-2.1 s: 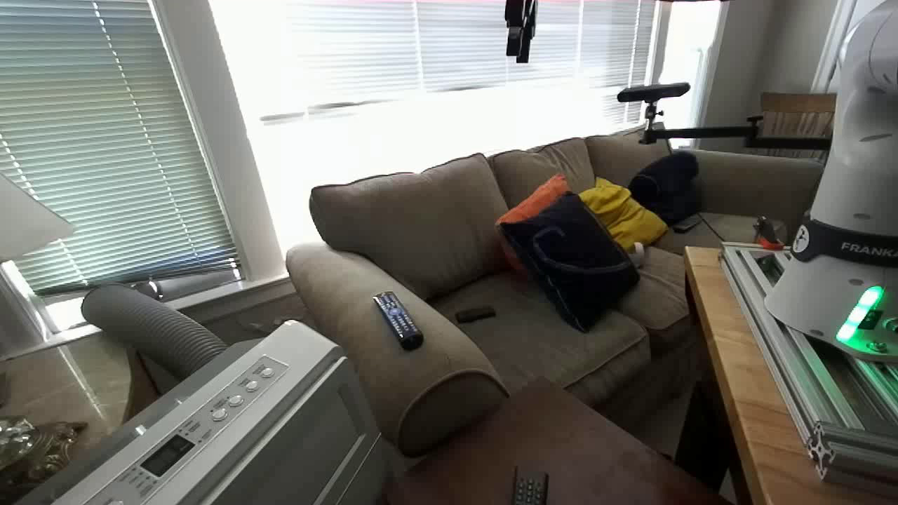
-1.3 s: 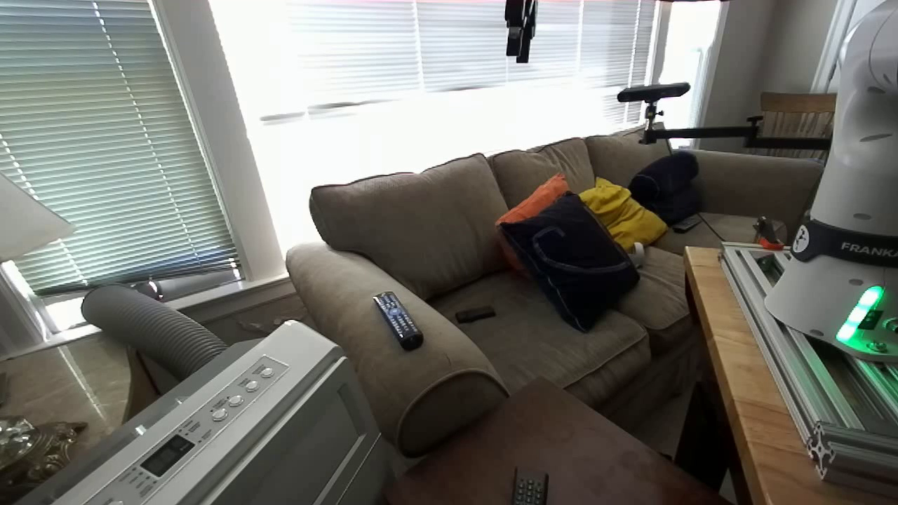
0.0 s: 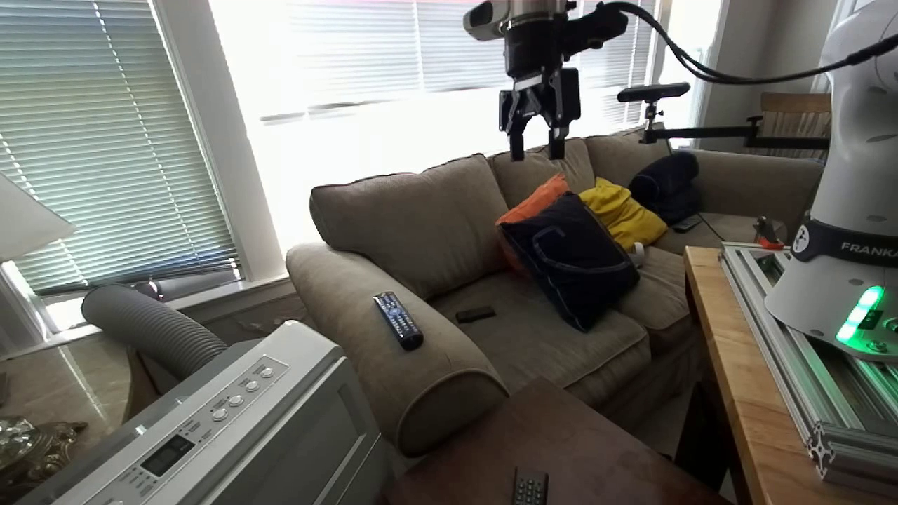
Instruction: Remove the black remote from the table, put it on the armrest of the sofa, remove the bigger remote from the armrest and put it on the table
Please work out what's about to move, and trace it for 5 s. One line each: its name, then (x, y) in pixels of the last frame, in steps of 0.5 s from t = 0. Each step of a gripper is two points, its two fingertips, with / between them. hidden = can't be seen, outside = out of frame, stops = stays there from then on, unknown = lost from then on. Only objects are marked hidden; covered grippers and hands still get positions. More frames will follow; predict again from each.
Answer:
gripper: (518, 159)/(553, 158) (506, 212)/(557, 225) (485, 255)/(545, 272) (488, 264)/(549, 280) (519, 336)/(581, 346) (550, 425)/(618, 440) (541, 458)/(605, 479) (510, 501)/outside (513, 498)/outside (495, 492)/outside outside

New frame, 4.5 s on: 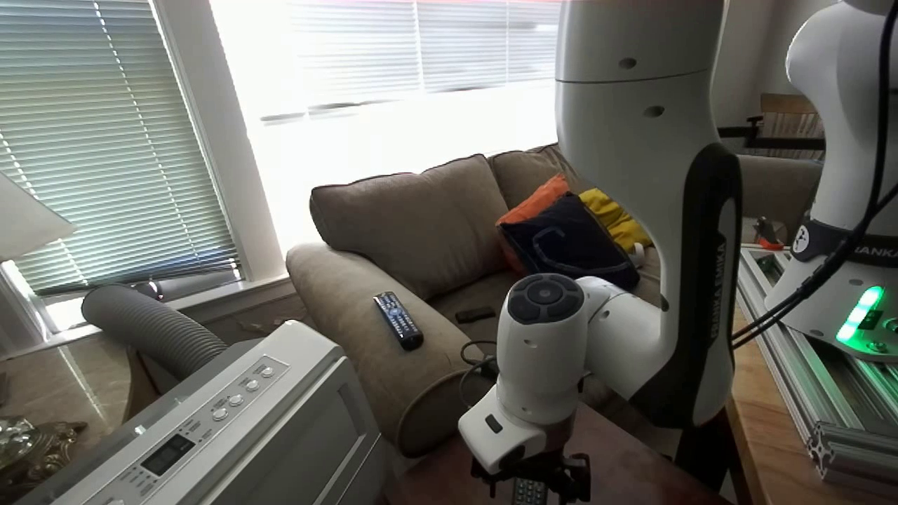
smaller black remote: (529, 495) hidden hidden hidden (504, 485) (476, 409) (456, 329) (431, 295) (409, 264) (401, 250) (372, 226)
gripper: (495, 491)/outside outside outside outside (492, 479)/(524, 494) (472, 392)/(501, 407) (450, 312)/(478, 322) (415, 259)/(439, 271) (411, 257)/(435, 269) (397, 238)/(415, 251) (372, 219)/(381, 234)

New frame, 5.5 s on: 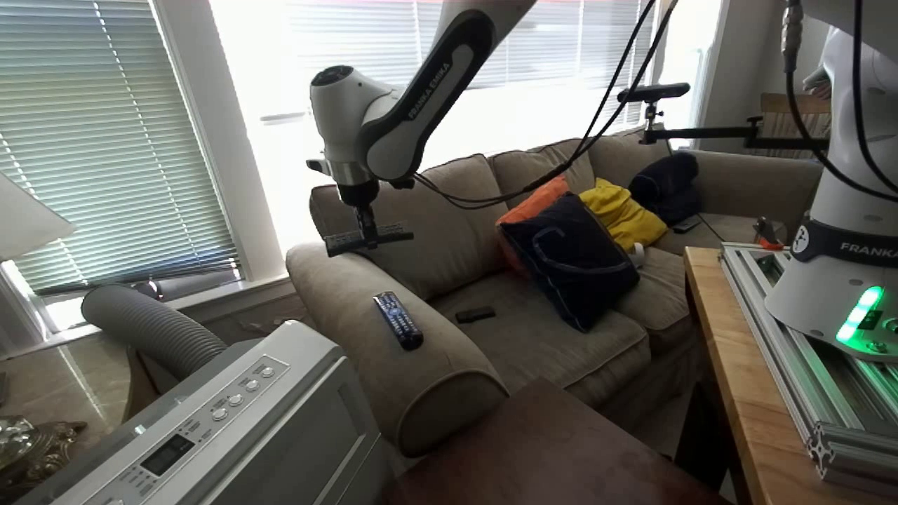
smaller black remote: (366, 240) (357, 248) (362, 258) (369, 270) (369, 275) (361, 278) (363, 282) (369, 282) (375, 281) stops
gripper: (368, 232)/(373, 246) (360, 241)/(362, 254) (362, 251)/(366, 263) (370, 266)/(375, 277) (371, 270)/(376, 282) (361, 272)/(367, 285) (363, 277)/(369, 290) (368, 275)/(375, 288) (372, 276)/(380, 290) (362, 263)/(374, 286) (334, 249)/(346, 273)

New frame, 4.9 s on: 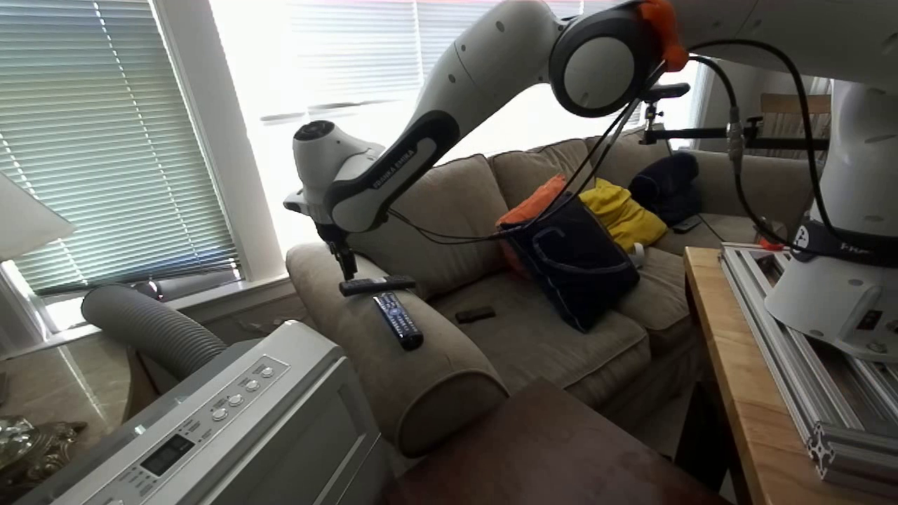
gripper: (337, 252)/(350, 276) (323, 230)/(326, 259) (342, 215)/(336, 245) (349, 217)/(341, 248) (395, 248)/(378, 277) (420, 282)/(392, 305) (413, 293)/(379, 310) (422, 297)/(388, 314) (424, 305)/(390, 323) (417, 303)/(383, 322) (416, 295)/(384, 315)

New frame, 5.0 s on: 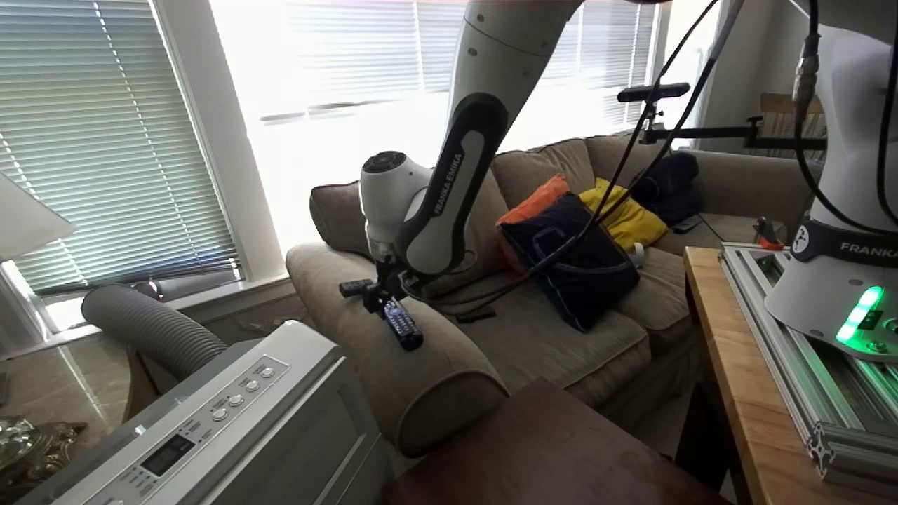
bigger remote with light buttons: (398, 320) (399, 320) (403, 320) (402, 316) (402, 303) (417, 280) (473, 278) (520, 325) (491, 345) (492, 378) (506, 416)
gripper: (416, 295)/(384, 315) (416, 299)/(384, 320) (409, 309)/(390, 321) (407, 308)/(390, 320) (402, 299)/(388, 314) (418, 274)/(412, 292) (466, 274)/(472, 289) (511, 316)/(530, 328) (486, 337)/(510, 351) (493, 358)/(514, 376) (514, 402)/(535, 423)

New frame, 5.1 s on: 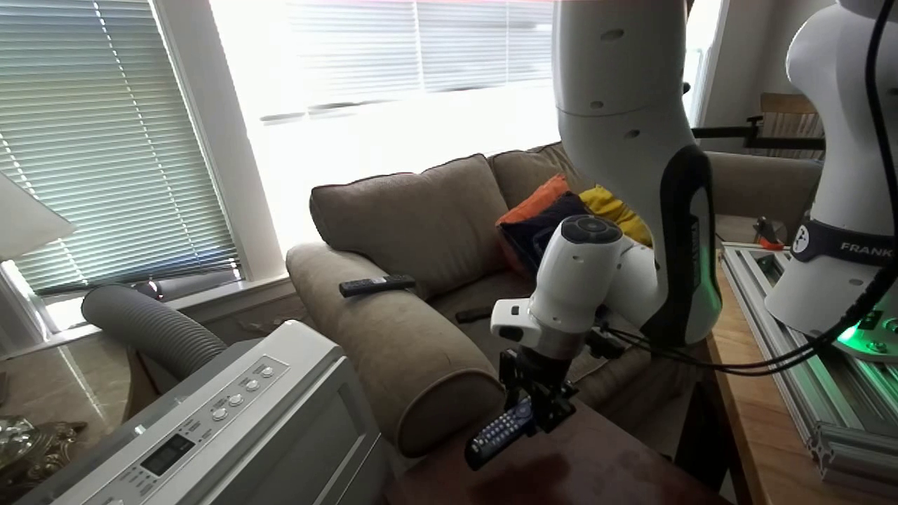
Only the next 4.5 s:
bigger remote with light buttons: (509, 426) (502, 445) (495, 464) stops
gripper: (511, 410)/(531, 433) (504, 442)/(523, 468) (492, 450)/(512, 475) (485, 450)/(504, 475) (480, 436)/(514, 479) (468, 400)/(503, 440) (434, 363)/(474, 402) (409, 369)/(443, 419) (386, 384)/(395, 444) (277, 421)/(230, 499)

